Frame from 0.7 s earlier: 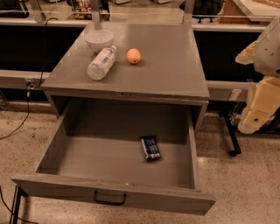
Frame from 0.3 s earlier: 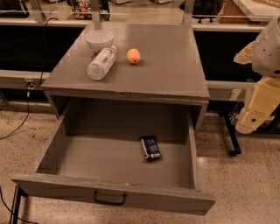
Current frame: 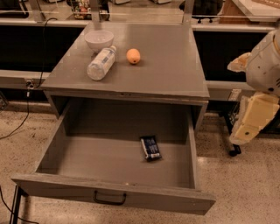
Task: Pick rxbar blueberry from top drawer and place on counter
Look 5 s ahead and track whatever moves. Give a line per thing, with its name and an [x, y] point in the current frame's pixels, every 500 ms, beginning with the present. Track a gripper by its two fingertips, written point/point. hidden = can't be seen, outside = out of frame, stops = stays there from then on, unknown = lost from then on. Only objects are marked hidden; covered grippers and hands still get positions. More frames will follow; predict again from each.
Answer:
robot gripper with yellow fingers: [229, 67]/[235, 140] [228, 66]/[233, 139] [207, 78]/[214, 149] [191, 91]/[196, 157] [185, 96]/[189, 160] [181, 98]/[185, 160] [168, 106]/[172, 160] [163, 110]/[169, 161] [150, 125]/[164, 172] [143, 133]/[159, 176] [145, 135]/[157, 170]

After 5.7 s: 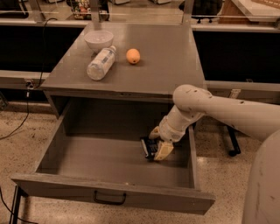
dark blue rxbar blueberry snack bar: [150, 147] [148, 146] [145, 145] [143, 142] [141, 129] [139, 109] [138, 79] [146, 66] [149, 61] [150, 68] [156, 81]
robot gripper with yellow fingers: [150, 137]/[156, 159] [148, 135]/[154, 157] [145, 133]/[152, 156] [143, 129]/[151, 153] [141, 116]/[150, 142] [139, 96]/[148, 122] [139, 67]/[146, 91] [148, 56]/[152, 76] [150, 53]/[153, 71] [151, 51]/[154, 75] [154, 41]/[158, 82]

